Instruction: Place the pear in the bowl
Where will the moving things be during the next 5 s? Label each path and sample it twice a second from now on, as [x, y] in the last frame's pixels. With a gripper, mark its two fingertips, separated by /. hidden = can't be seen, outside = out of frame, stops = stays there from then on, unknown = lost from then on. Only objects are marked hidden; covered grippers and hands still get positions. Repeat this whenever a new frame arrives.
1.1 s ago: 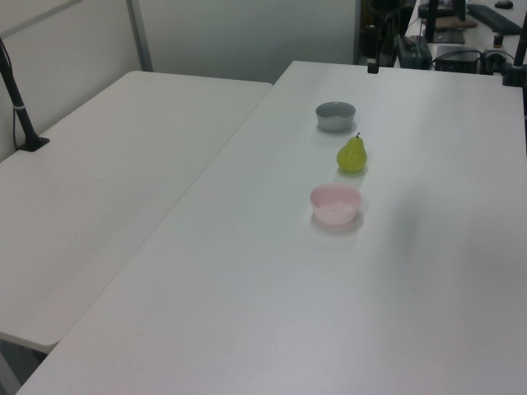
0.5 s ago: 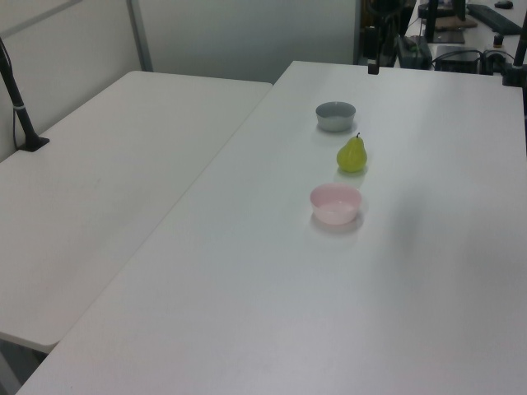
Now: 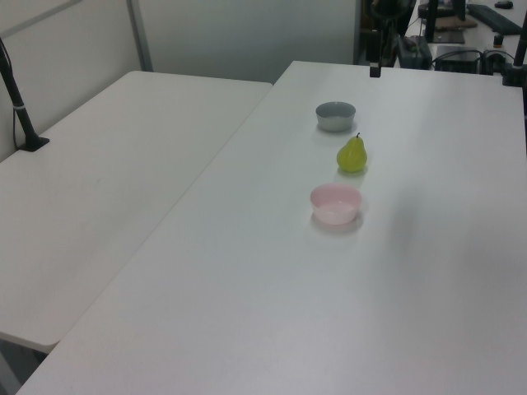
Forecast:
green pear: [352, 155] [352, 155] [352, 155] [352, 155] [352, 155] [353, 154] [353, 148] [359, 109] [360, 83] [354, 98] [345, 127]
gripper: [385, 58]/[375, 76] [380, 68]/[375, 86] [372, 97]/[367, 115] [362, 124]/[356, 142] [357, 142]/[351, 161] [356, 148]/[350, 167] [356, 147]/[350, 164] [362, 106]/[355, 123] [366, 76]/[358, 91] [351, 102]/[344, 118] [347, 127]/[341, 144]

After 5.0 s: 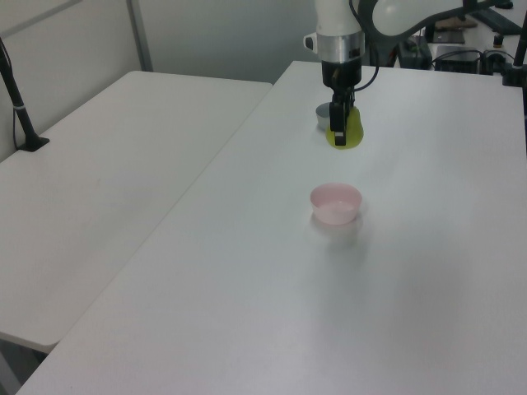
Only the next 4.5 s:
green pear: [345, 128] [343, 158] [339, 178] [338, 184] [339, 188] [341, 194] stops
gripper: [347, 128]/[341, 145] [345, 159]/[341, 179] [340, 174]/[335, 194] [339, 180]/[335, 201] [339, 182]/[335, 203] [339, 182]/[335, 204] [339, 180]/[334, 204] [340, 149]/[334, 172] [370, 91]/[361, 110] [393, 59]/[381, 76]

